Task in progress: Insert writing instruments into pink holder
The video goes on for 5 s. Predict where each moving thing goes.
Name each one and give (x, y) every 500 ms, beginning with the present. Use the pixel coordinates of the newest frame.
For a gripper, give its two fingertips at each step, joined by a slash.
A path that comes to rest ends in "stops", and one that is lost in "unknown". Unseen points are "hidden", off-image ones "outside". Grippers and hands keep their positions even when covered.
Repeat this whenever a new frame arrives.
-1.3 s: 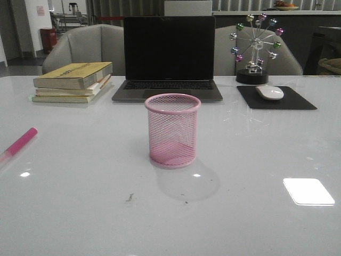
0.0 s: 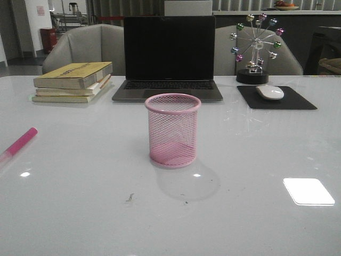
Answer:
green marker pen: hidden hidden hidden hidden hidden hidden hidden hidden (269, 28) (229, 50) (170, 86)
robot's right gripper: outside outside outside outside outside outside outside outside (307, 57)/(324, 58) outside (160, 72)/(175, 70)

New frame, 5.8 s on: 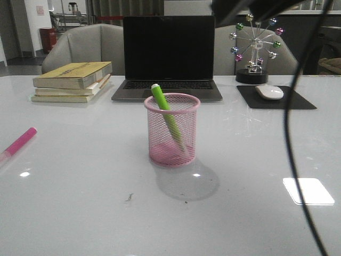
pink marker pen: (16, 146) (16, 146) (16, 146) (16, 146) (16, 146) (16, 146) (15, 147) (13, 148) (10, 137) (32, 56) (152, 31)
robot's left gripper: outside outside outside outside outside (2, 128)/(33, 129) (14, 136)/(43, 137) (18, 138)/(37, 138) (20, 126)/(31, 126) (37, 41)/(48, 40) outside
robot's right gripper: (232, 15)/(262, 14) outside outside stops

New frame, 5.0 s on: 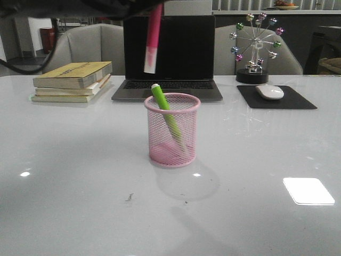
pink marker pen: (153, 31) (166, 81) (176, 122) stops
robot's left gripper: (153, 0)/outside (181, 55)/(194, 54) (168, 19)/(195, 22) outside outside outside outside outside outside stops

